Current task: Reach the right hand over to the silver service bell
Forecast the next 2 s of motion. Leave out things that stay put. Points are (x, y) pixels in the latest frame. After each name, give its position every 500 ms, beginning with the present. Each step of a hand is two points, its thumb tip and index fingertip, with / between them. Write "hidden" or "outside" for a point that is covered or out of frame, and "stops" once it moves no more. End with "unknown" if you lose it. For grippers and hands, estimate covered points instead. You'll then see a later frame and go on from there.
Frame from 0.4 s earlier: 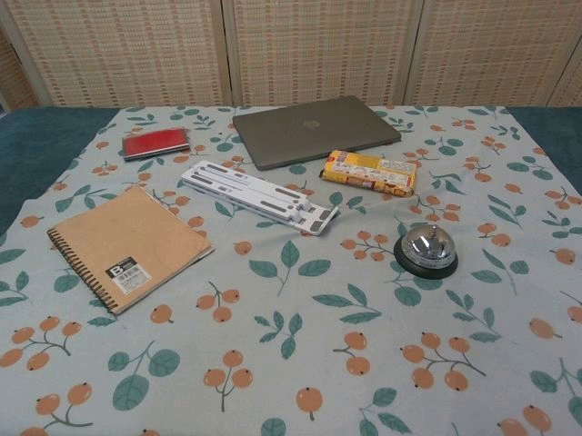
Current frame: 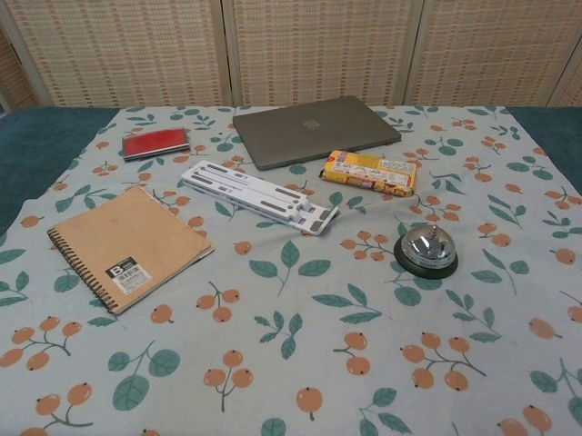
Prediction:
robot hand: outside (579, 192)/(511, 136) (431, 208)/(377, 171) (402, 233)/(353, 201) (405, 241)/(359, 208)

